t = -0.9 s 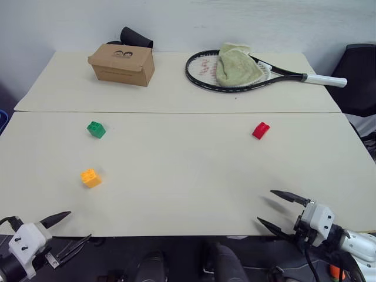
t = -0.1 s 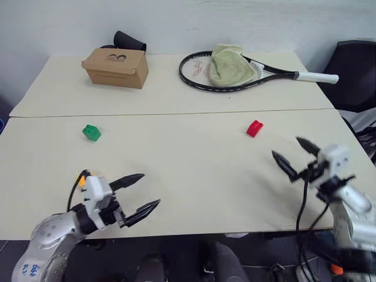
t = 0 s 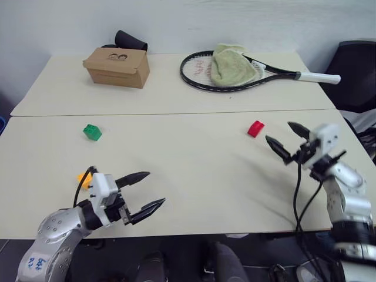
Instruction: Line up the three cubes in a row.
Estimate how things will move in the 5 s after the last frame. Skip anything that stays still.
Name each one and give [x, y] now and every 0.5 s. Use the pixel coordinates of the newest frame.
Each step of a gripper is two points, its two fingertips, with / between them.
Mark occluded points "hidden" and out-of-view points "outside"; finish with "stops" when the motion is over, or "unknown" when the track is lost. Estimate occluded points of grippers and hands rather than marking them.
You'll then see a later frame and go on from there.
red cube: [256, 129] [257, 129] [250, 128] [219, 172] [215, 173] [217, 174] stops
green cube: [92, 132] [93, 132] [91, 133] [93, 132] [90, 133] [93, 132] [98, 129] [108, 125] [117, 121] [149, 140] [169, 159]
left gripper: [150, 173]/[166, 198] [157, 173]/[172, 200] [157, 175]/[172, 201] [145, 184]/[160, 209] [125, 192]/[142, 215] [6, 230]/[34, 237] [49, 127]/[75, 134] [76, 121]/[96, 130] [104, 116]/[116, 126] [147, 132]/[152, 147] [169, 151]/[171, 167]
right gripper: [287, 122]/[266, 136] [260, 122]/[246, 133] [254, 124]/[246, 133] [220, 164]/[219, 178] [215, 155]/[217, 180] [248, 153]/[244, 179] [243, 143]/[235, 171] [245, 144]/[236, 173] [247, 146]/[238, 175] [257, 152]/[248, 184] [257, 160]/[249, 192]

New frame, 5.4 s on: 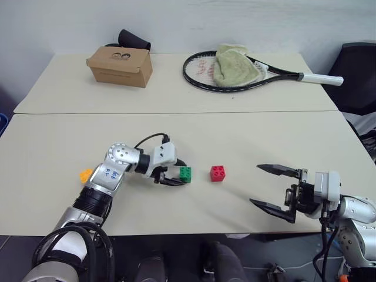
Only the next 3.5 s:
yellow cube: [90, 178] [85, 181] [85, 181] [84, 182] [108, 178] [138, 173] [145, 173] [142, 173]
left gripper: [187, 166]/[187, 183] [81, 171]/[98, 187] [49, 173]/[72, 188] [75, 171]/[89, 187] [114, 170]/[117, 185] [147, 168]/[146, 180] [153, 167]/[150, 185] [146, 164]/[142, 190]
right gripper: [256, 166]/[249, 199] [241, 160]/[236, 194] [231, 157]/[228, 192] [232, 157]/[229, 191] [238, 161]/[234, 195] [243, 165]/[239, 200] [247, 167]/[242, 201] [248, 167]/[244, 199]

